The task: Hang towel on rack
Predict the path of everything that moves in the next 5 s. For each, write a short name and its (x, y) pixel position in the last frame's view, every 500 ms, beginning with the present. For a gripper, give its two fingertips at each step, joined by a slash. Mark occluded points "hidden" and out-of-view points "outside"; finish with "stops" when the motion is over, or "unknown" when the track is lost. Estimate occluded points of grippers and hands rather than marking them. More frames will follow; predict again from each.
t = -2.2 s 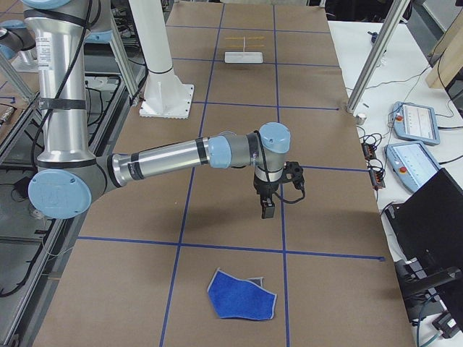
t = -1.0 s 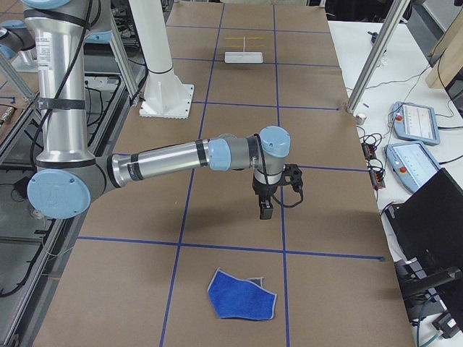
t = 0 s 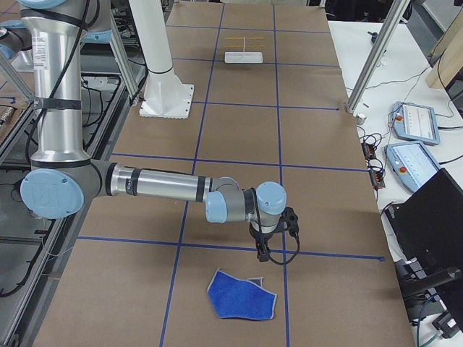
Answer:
blue towel: (241, 297) (241, 297) (241, 297) (241, 297) (241, 297) (244, 296) (249, 294) (253, 291) (269, 237) (285, 183) (288, 134)
robot's left gripper: outside outside outside outside outside outside outside outside outside outside (275, 3)/(280, 2)
robot's right gripper: (255, 233)/(260, 257) (252, 266)/(253, 294) (252, 295)/(250, 324) (250, 299)/(246, 328) (248, 298)/(244, 326) (245, 298)/(241, 324) (243, 301)/(241, 319) (260, 295)/(260, 296) (291, 244)/(291, 245) (302, 175)/(302, 176) (299, 107)/(299, 107)

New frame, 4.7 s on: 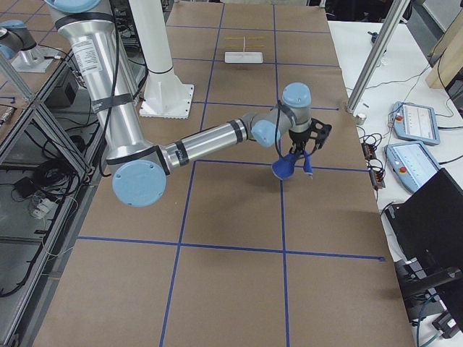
blue towel: (290, 165) (287, 119) (284, 83) (282, 76) (286, 71) (290, 65) (292, 61) (292, 59) (292, 57) (285, 61) (274, 69)
robot's left gripper: outside (276, 4)/(283, 4) (277, 12)/(285, 10) (274, 33)/(282, 31) (270, 47)/(285, 42) (273, 49)/(291, 42) (272, 51)/(289, 44) (271, 54)/(288, 47) (273, 54)/(285, 49) (279, 53)/(279, 53) (277, 52)/(278, 52)
robot's right gripper: (302, 152)/(302, 152) (298, 94)/(297, 94) (293, 72)/(293, 72) (291, 66)/(290, 67) (291, 60)/(291, 60) (296, 54)/(295, 54) (298, 48)/(297, 49) (297, 45)/(296, 46) (296, 43)/(295, 44) (296, 44)/(295, 45) (299, 47)/(288, 53)

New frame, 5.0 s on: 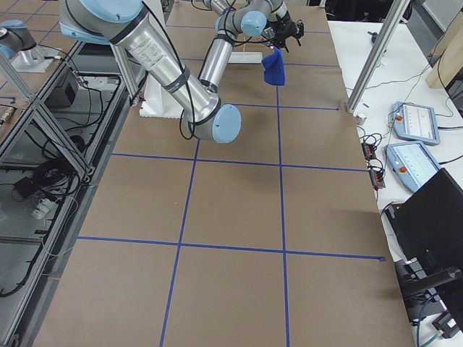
blue towel: (274, 69) (274, 67) (267, 65) (255, 61) hidden hidden hidden (249, 43) stops
robot's left gripper: (278, 53)/(278, 52) (273, 49)/(274, 49) (270, 47)/(270, 47) (269, 40)/(269, 40) (261, 36)/(261, 36) (254, 33)/(254, 33) (249, 28)/(249, 28) (250, 27)/(250, 27) stops
robot's right gripper: (299, 46)/(289, 52) (299, 51)/(280, 62) (296, 59)/(279, 71) (295, 66)/(278, 78) (295, 70)/(278, 82) (295, 71)/(278, 84) (295, 75)/(278, 87) stops

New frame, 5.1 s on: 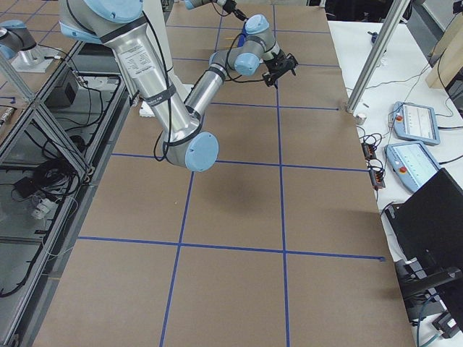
robot's left gripper: (249, 23)/(249, 24) (249, 24)/(249, 24) (248, 23)/(248, 24) (248, 23)/(247, 25) (260, 23)/(258, 28) (280, 9)/(279, 17) outside/(281, 6) outside/(273, 4) outside/(265, 4) outside/(261, 5) (261, 0)/(259, 6)
robot's right gripper: (294, 76)/(278, 88) (294, 76)/(278, 89) (294, 77)/(278, 90) (296, 83)/(280, 96) (299, 98)/(287, 113) (300, 113)/(291, 129) (293, 146)/(289, 165) (270, 193)/(276, 215) (261, 205)/(268, 229) (262, 206)/(269, 229) (265, 203)/(272, 226)

